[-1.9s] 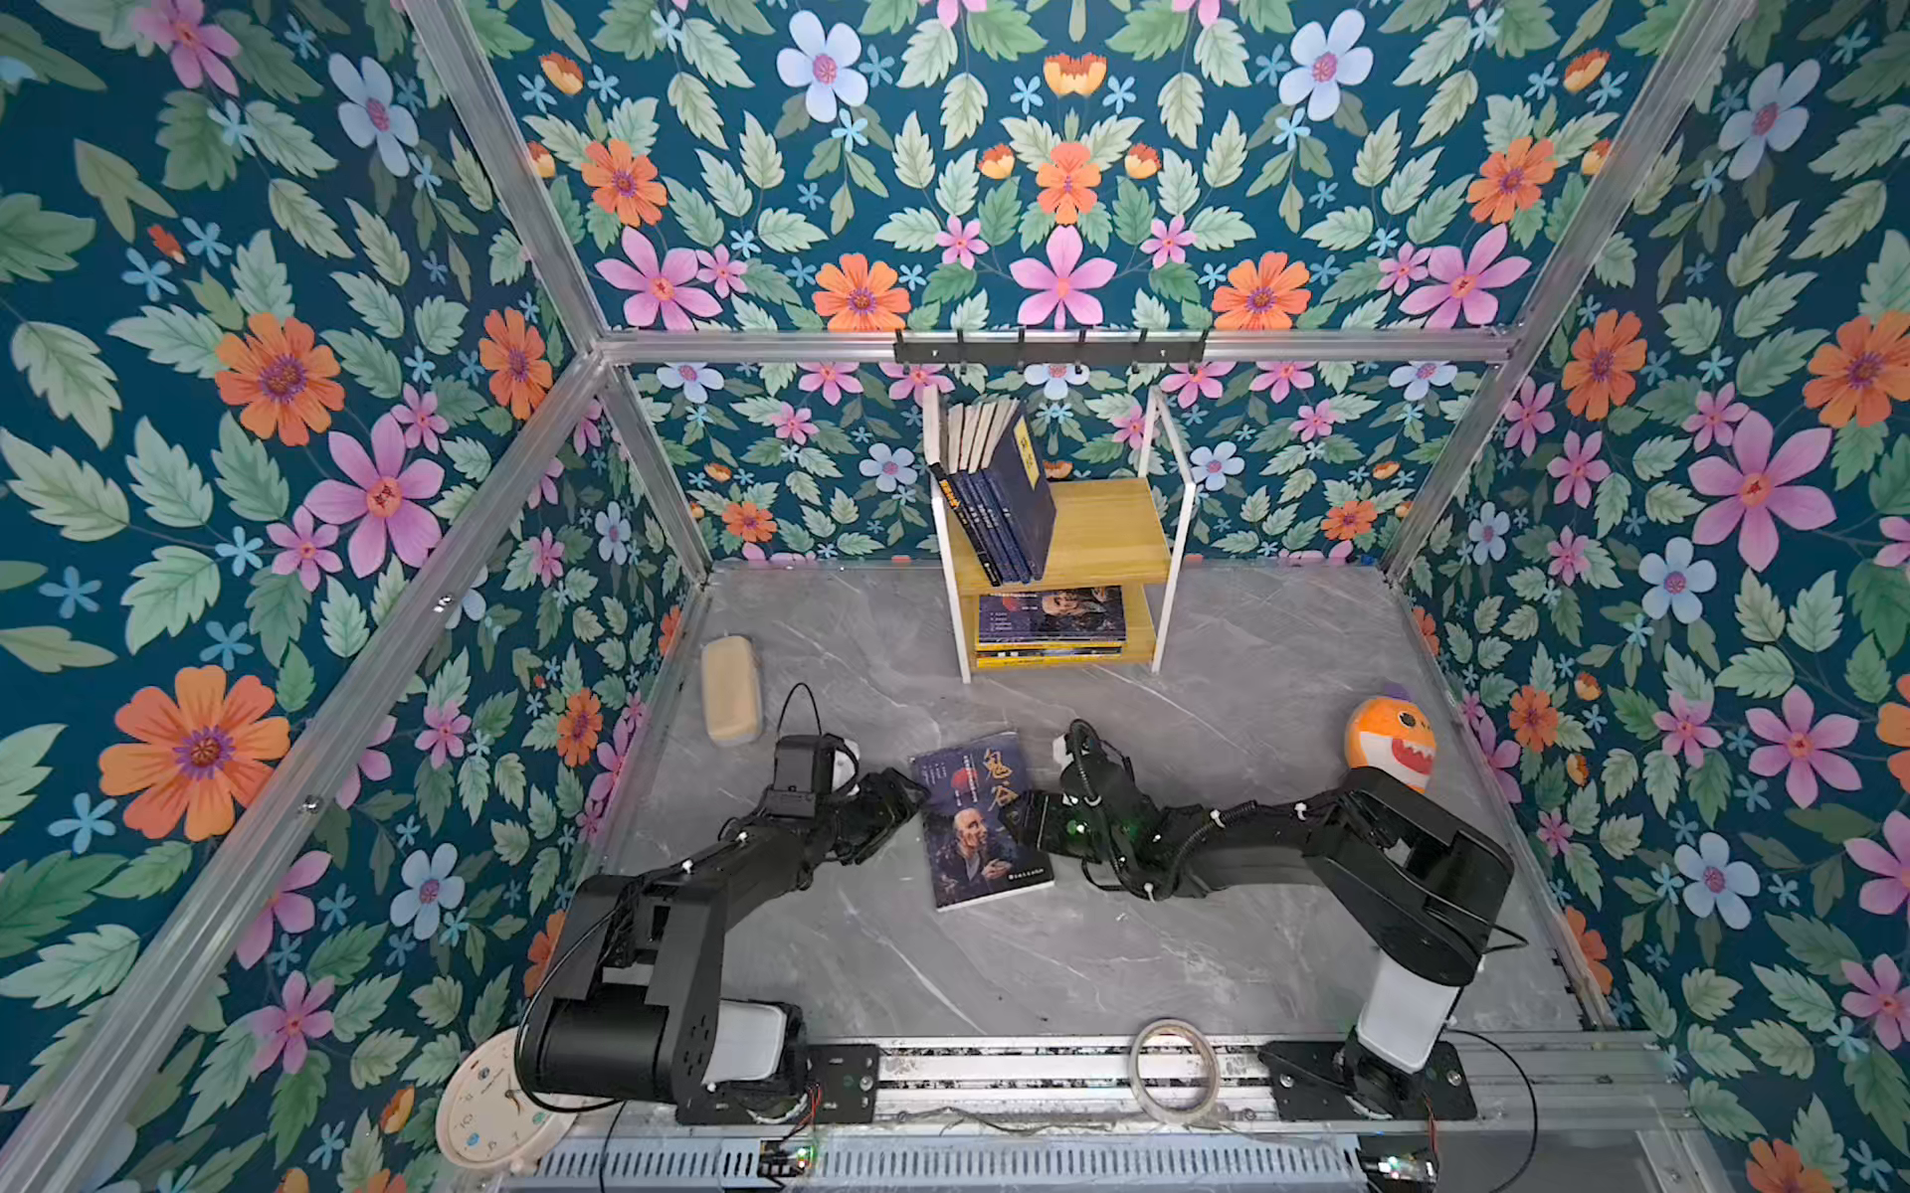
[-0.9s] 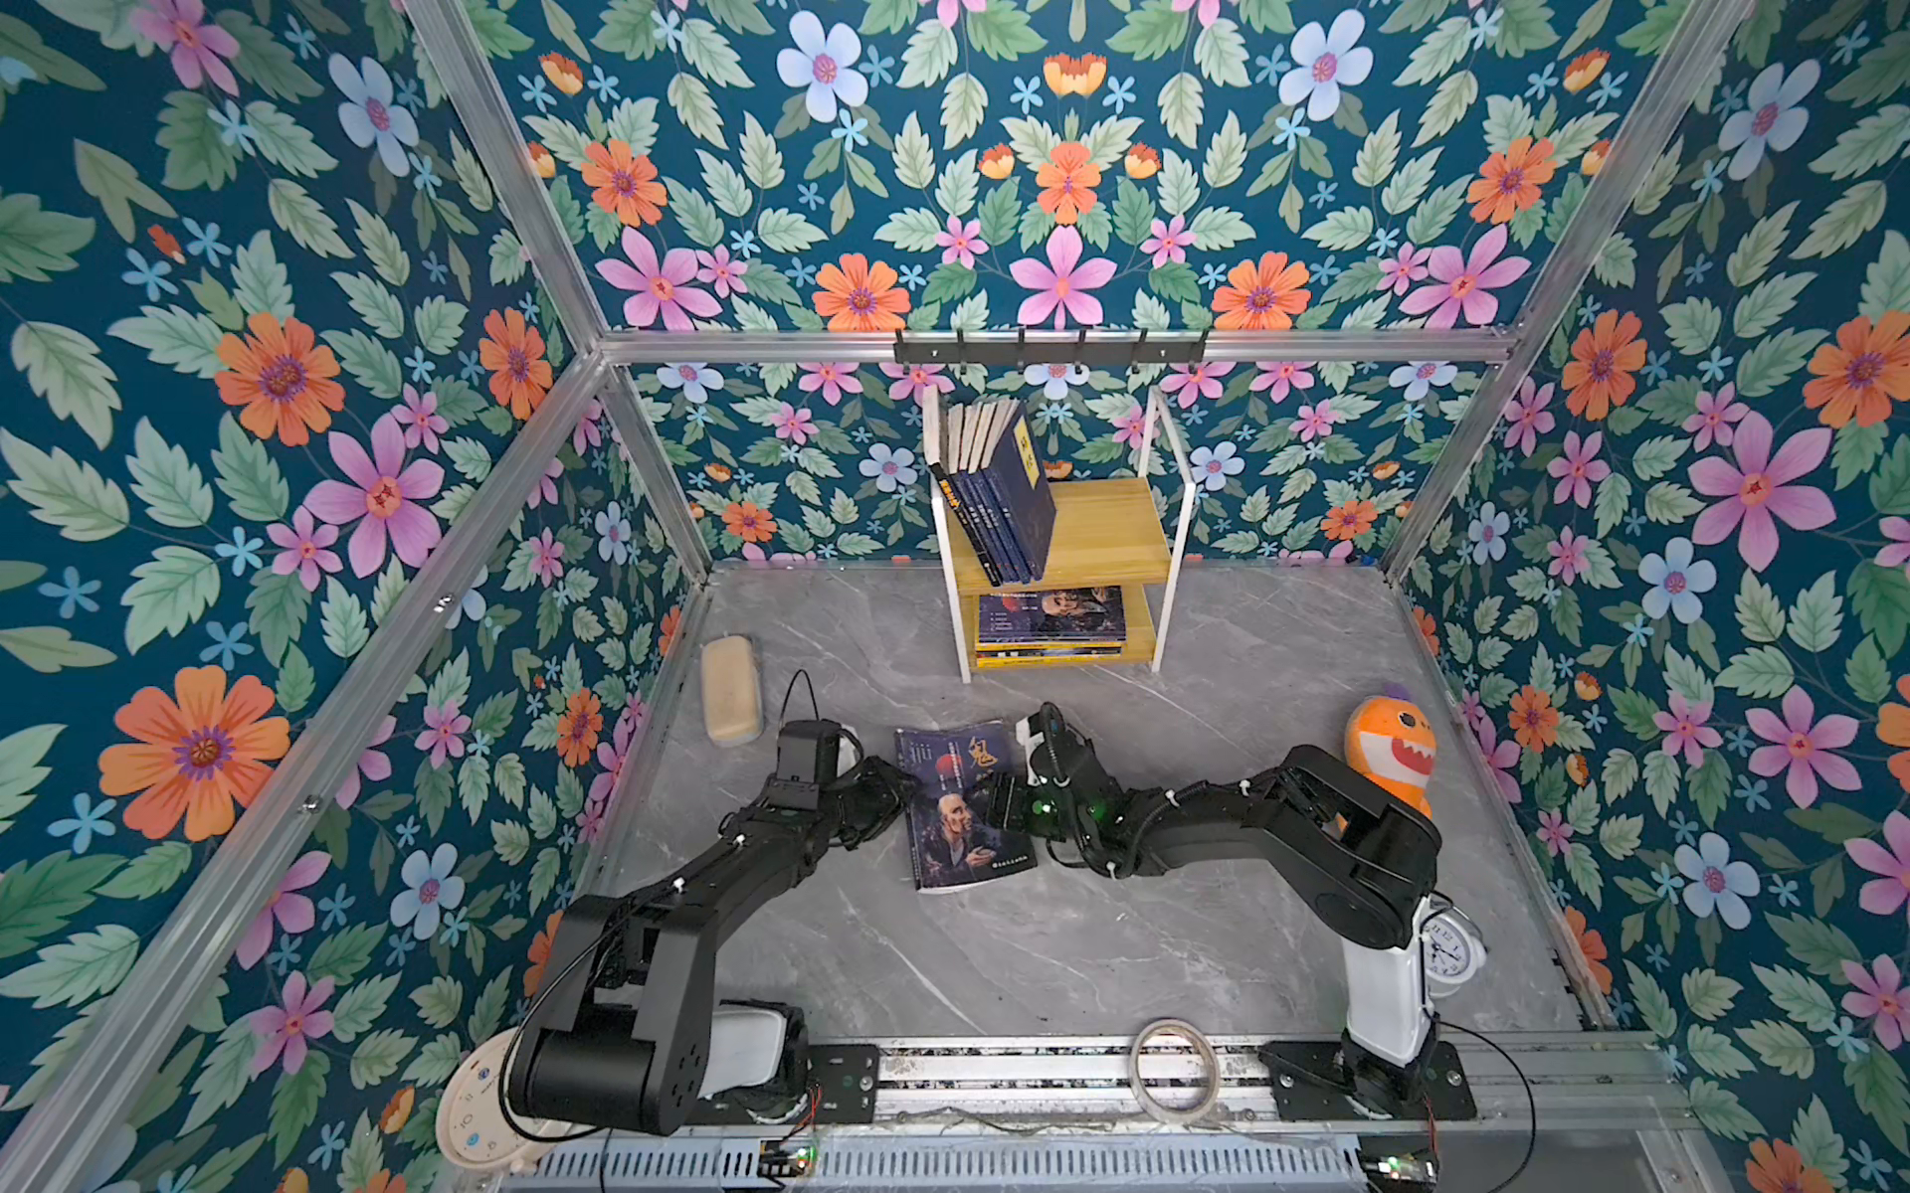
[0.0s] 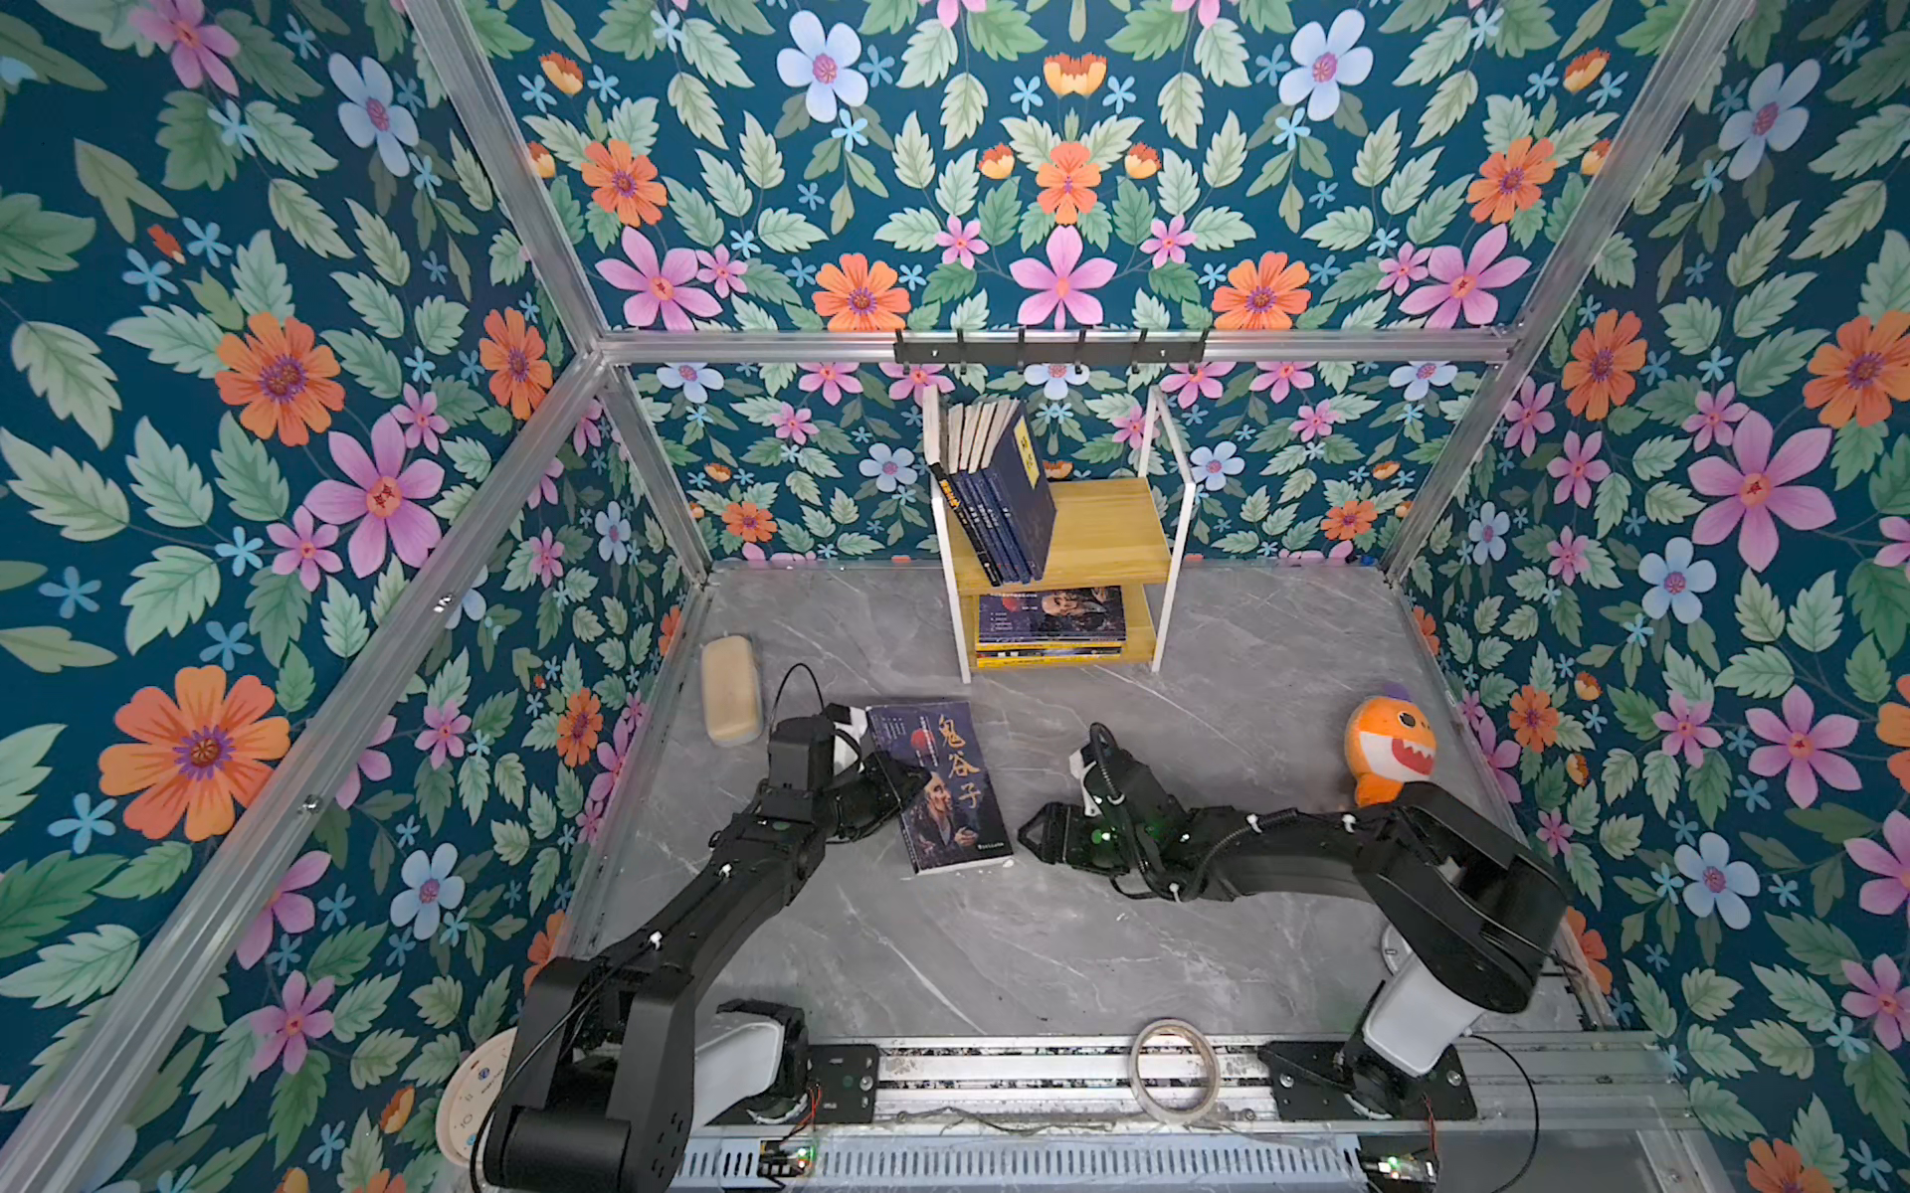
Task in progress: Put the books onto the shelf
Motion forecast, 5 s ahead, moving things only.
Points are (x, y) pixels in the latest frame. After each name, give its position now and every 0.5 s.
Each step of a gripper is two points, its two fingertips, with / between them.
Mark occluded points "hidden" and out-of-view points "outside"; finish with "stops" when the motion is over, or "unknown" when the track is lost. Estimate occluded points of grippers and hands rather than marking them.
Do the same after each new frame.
purple book with portrait cover: (937, 784) (955, 728) (967, 719) (967, 722) (964, 731) (1038, 743) (1098, 796) (1112, 832) (1080, 829) (1050, 827) (1041, 814)
robot's left gripper: (921, 778)/(926, 774) (934, 718)/(938, 717) (945, 709)/(948, 711) (947, 712)/(949, 715) (944, 704)/(955, 720) (926, 698)/(955, 727) (911, 683)/(950, 731) (929, 691)/(959, 752) (982, 729)/(992, 807) (1010, 758)/(1012, 810) (1009, 784)/(1010, 792)
robot's right gripper: (1021, 836)/(1059, 845) (1054, 791)/(1096, 797) (1035, 755)/(1071, 741) (1006, 734)/(1022, 713) (1009, 744)/(1009, 741) (1080, 762)/(1083, 757) (1148, 813)/(1152, 807) (1155, 844)/(1157, 837) (1123, 831)/(1124, 824) (1085, 829)/(1086, 822) (1092, 831)/(1099, 792)

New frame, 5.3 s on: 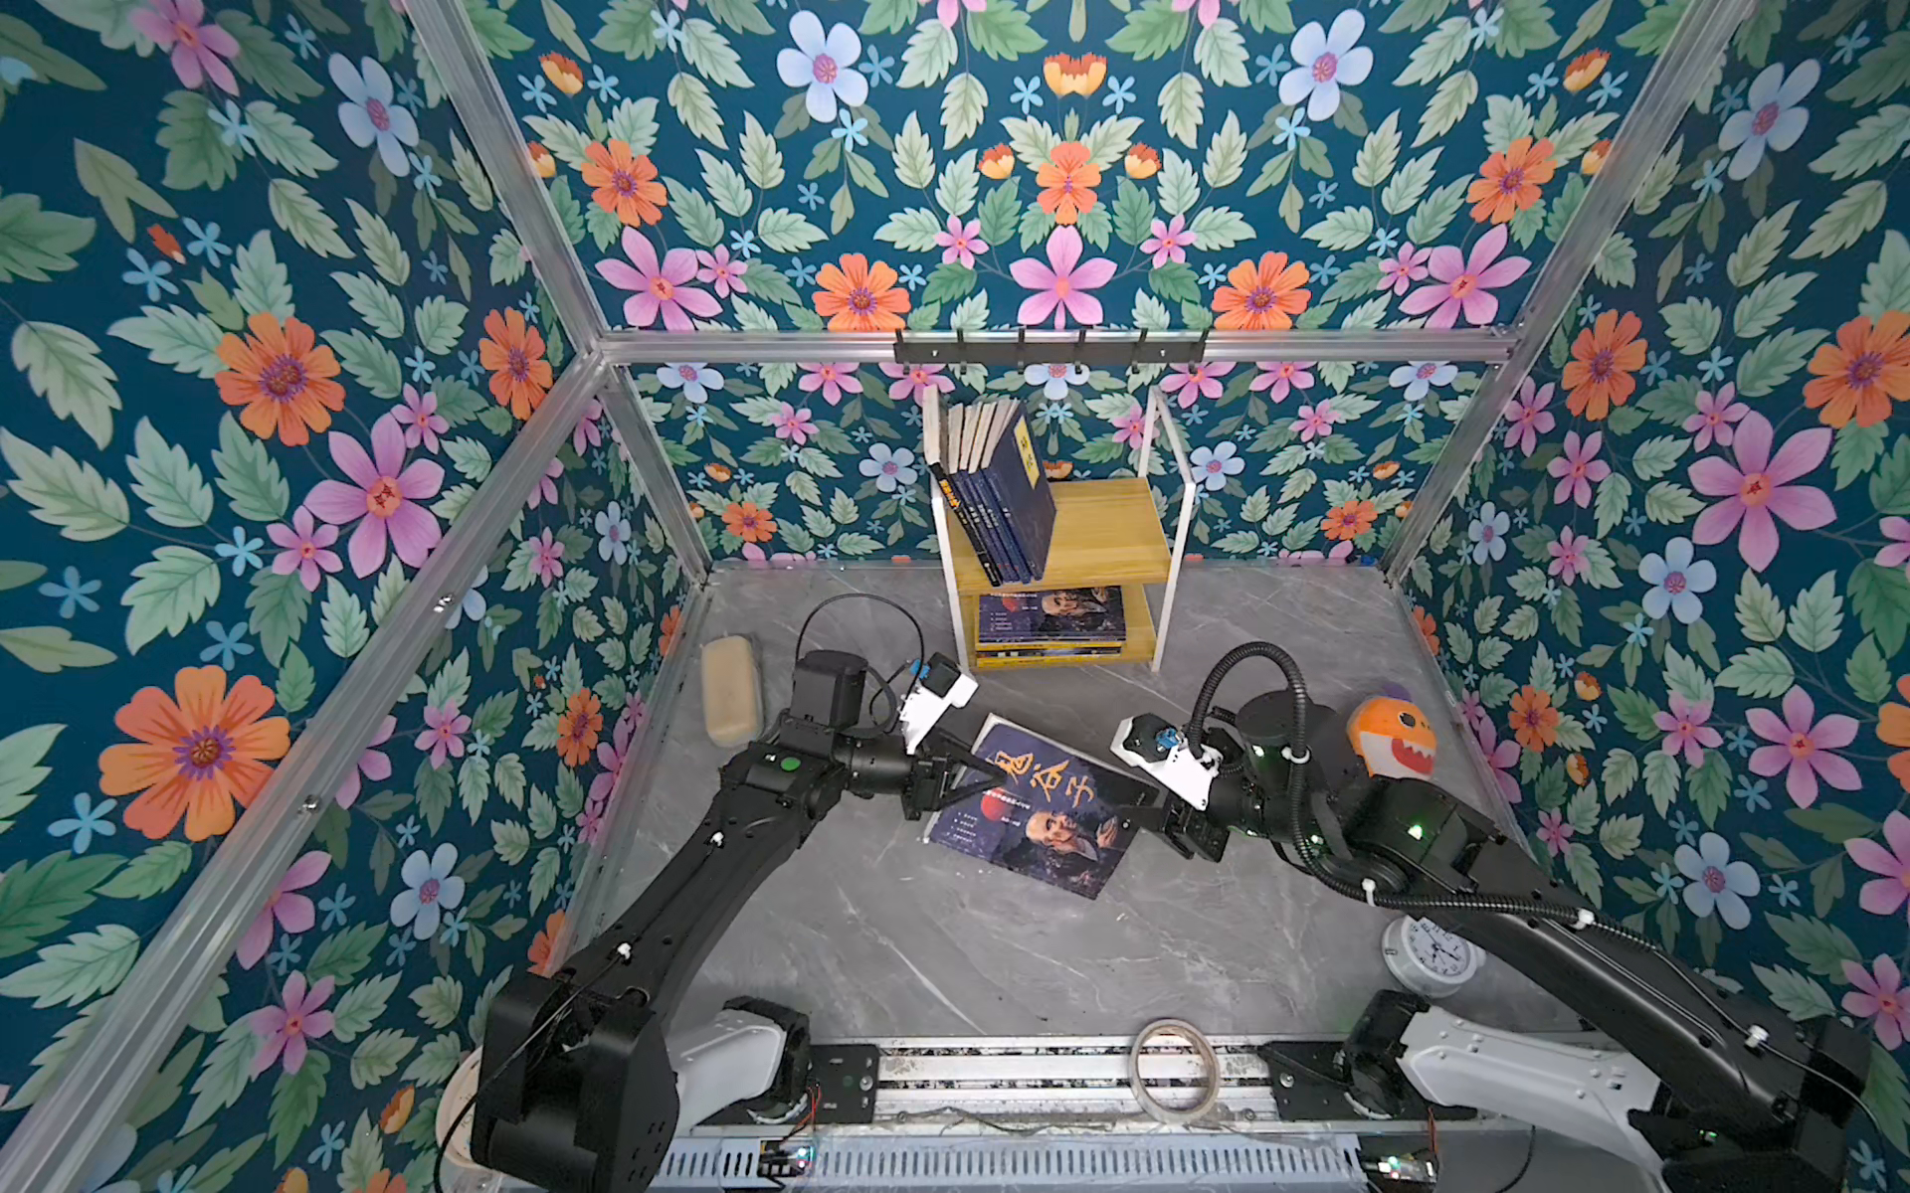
purple book with portrait cover: (1038, 805) (1030, 749) (1027, 737) (1024, 738) (1026, 740) (1054, 722) (1085, 693) (1080, 668) (1077, 642) (1071, 628) (1069, 624)
robot's left gripper: (1002, 768)/(1005, 774) (982, 724)/(986, 722) (973, 717)/(976, 712) (971, 720)/(974, 714) (973, 722)/(976, 716) (965, 724)/(975, 706) (871, 699)/(913, 683) (829, 706)/(893, 705) stops
robot's right gripper: (1116, 809)/(1138, 755) (1091, 828)/(1122, 762) (1048, 846)/(1073, 784) (1027, 827)/(1055, 769) (1021, 795)/(1050, 742) (1041, 759)/(1044, 751) (1108, 723)/(1112, 716) (1086, 689)/(1087, 682) (1080, 646)/(1081, 640) (1069, 643)/(1069, 636) (1072, 621)/(1073, 615)

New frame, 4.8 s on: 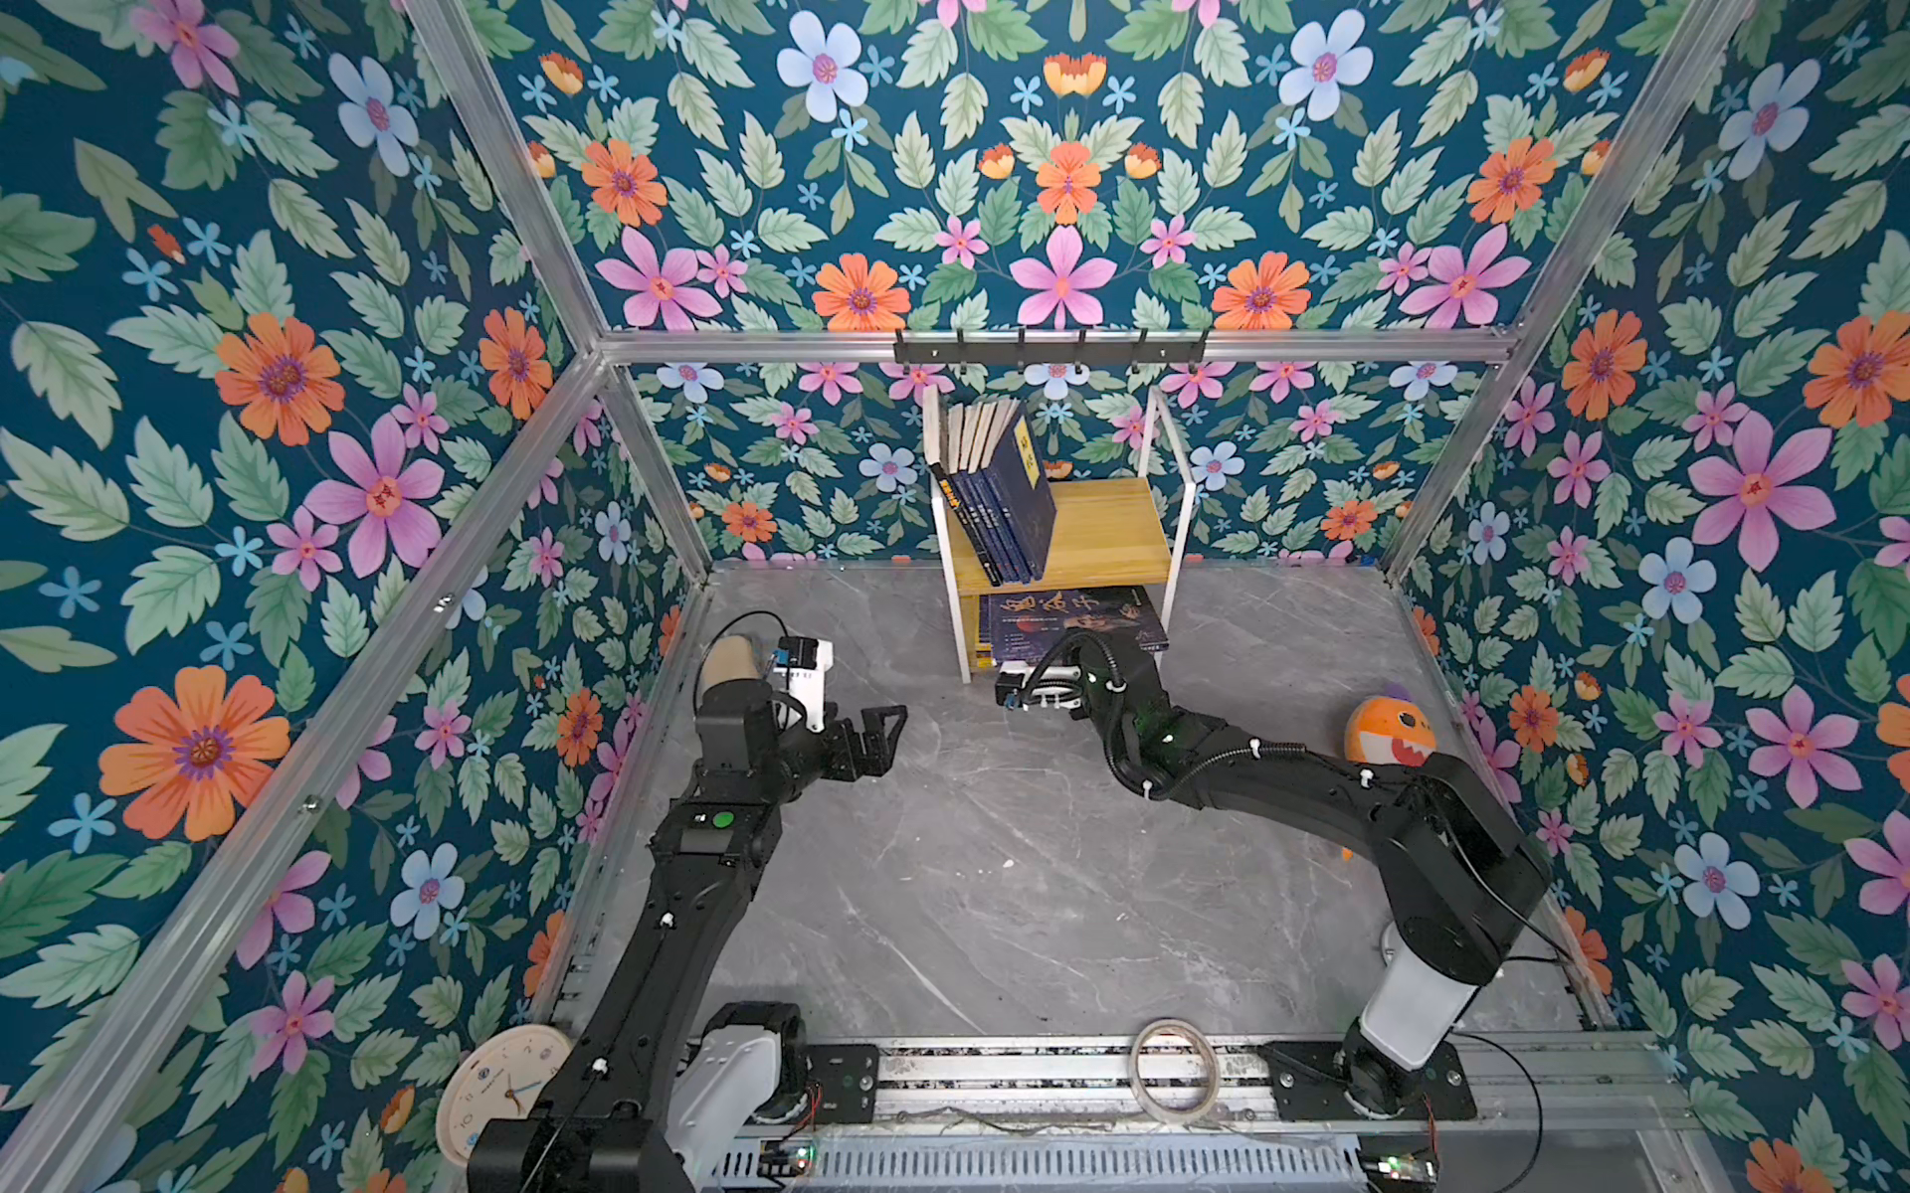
robot's right gripper: (1073, 638)/(1073, 631) (1071, 605)/(1072, 599) (1067, 641)/(1067, 635) (1063, 614)/(1064, 608) (1054, 607)/(1055, 601) (1052, 612)/(1053, 606) (1051, 641)/(1053, 607) (1074, 663)/(1083, 621) (1123, 682)/(1151, 654) (1117, 663)/(1145, 645) (1109, 651)/(1136, 638)

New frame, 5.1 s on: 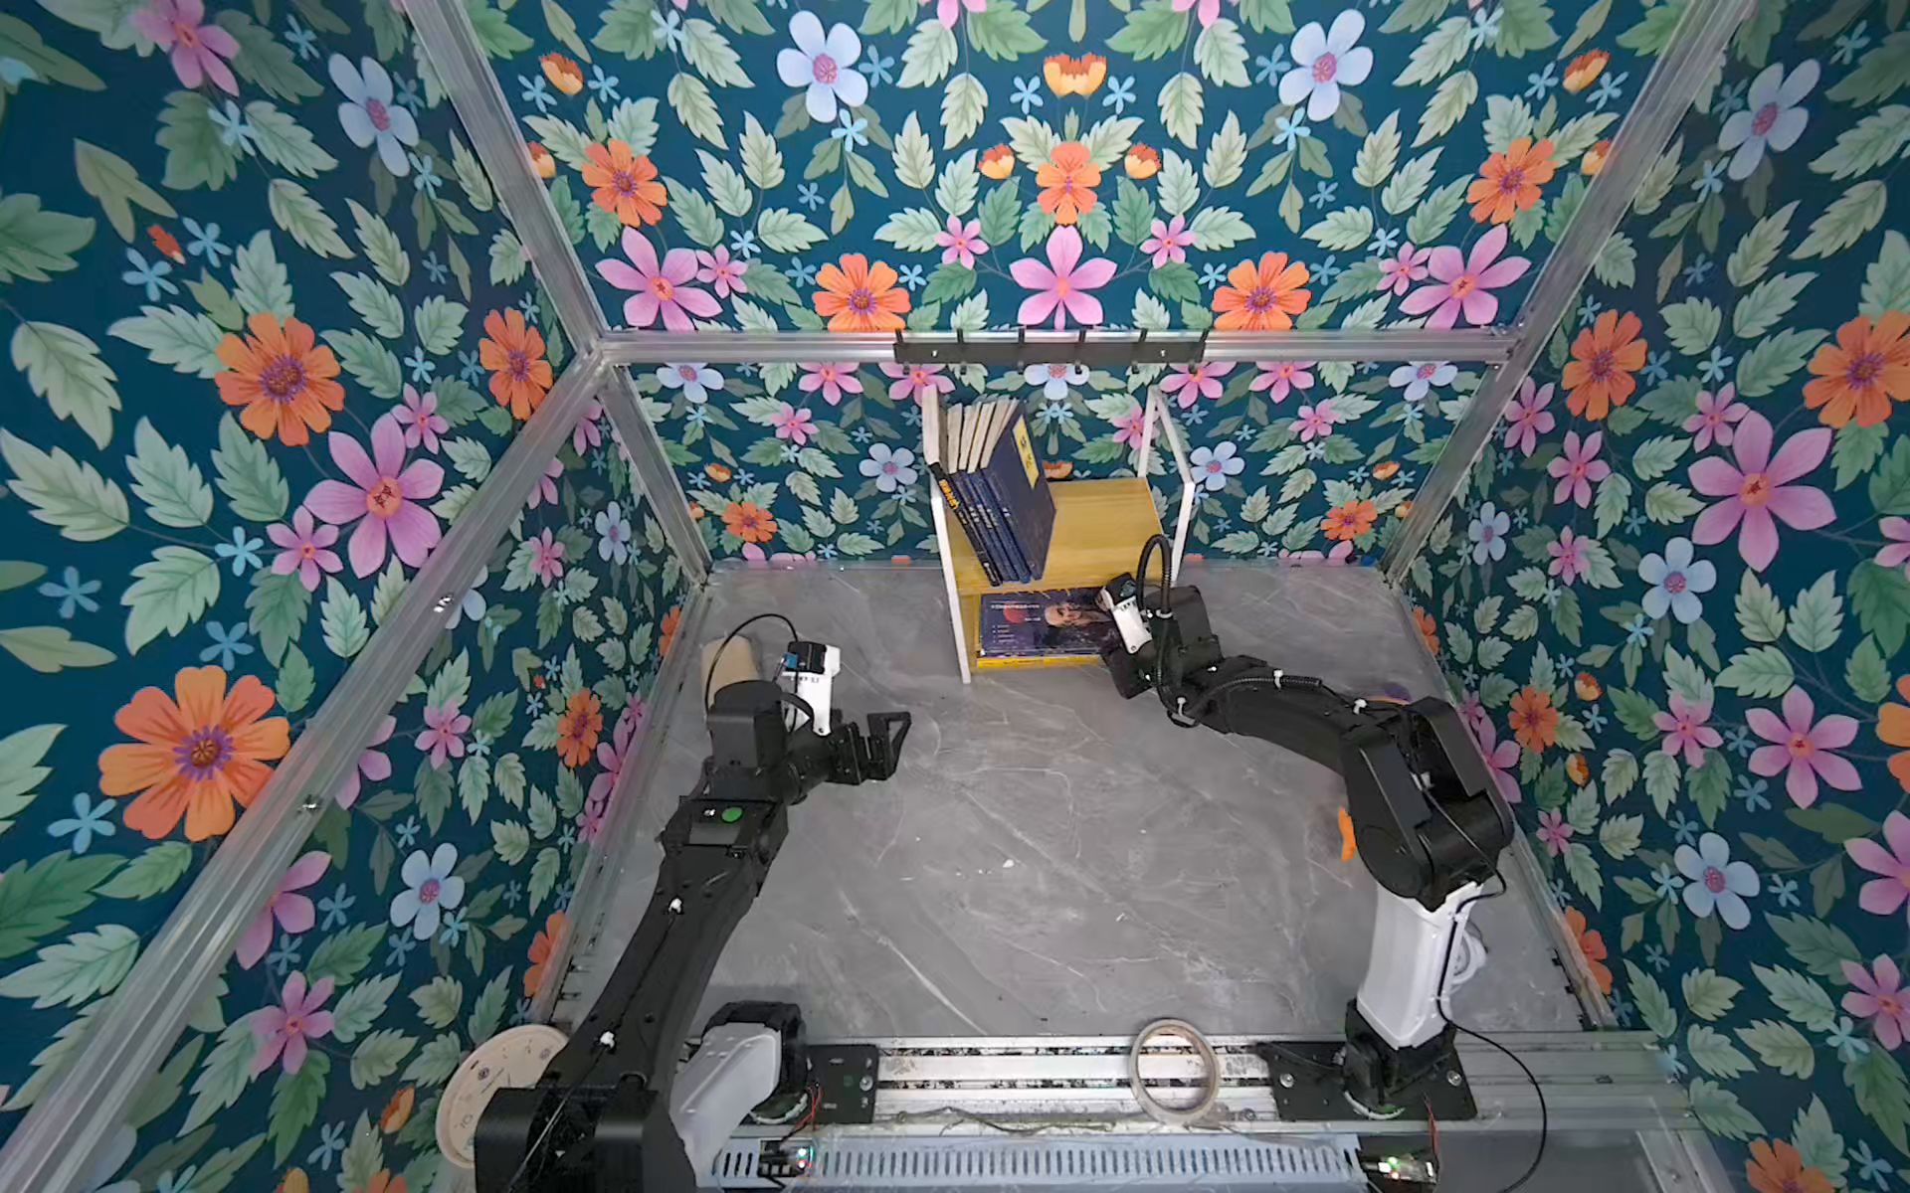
robot's left gripper: (842, 714)/(907, 718) (846, 714)/(911, 719) (847, 713)/(912, 719) (846, 713)/(912, 718) (847, 713)/(912, 719) (848, 713)/(913, 719) (848, 712)/(913, 718) (846, 712)/(912, 718) (828, 697)/(899, 711) (804, 722)/(875, 739) (792, 727)/(863, 738)
robot's right gripper: (1106, 652)/(1133, 639) (1108, 644)/(1135, 635) (1095, 666)/(1095, 666) (1060, 659)/(1060, 659) (1050, 649)/(1050, 649) (1045, 643)/(1045, 643) (1048, 636)/(1048, 636) (1069, 649)/(1070, 649) (1127, 707)/(1187, 699) (1275, 745)/(1353, 756) (1298, 767)/(1375, 780)

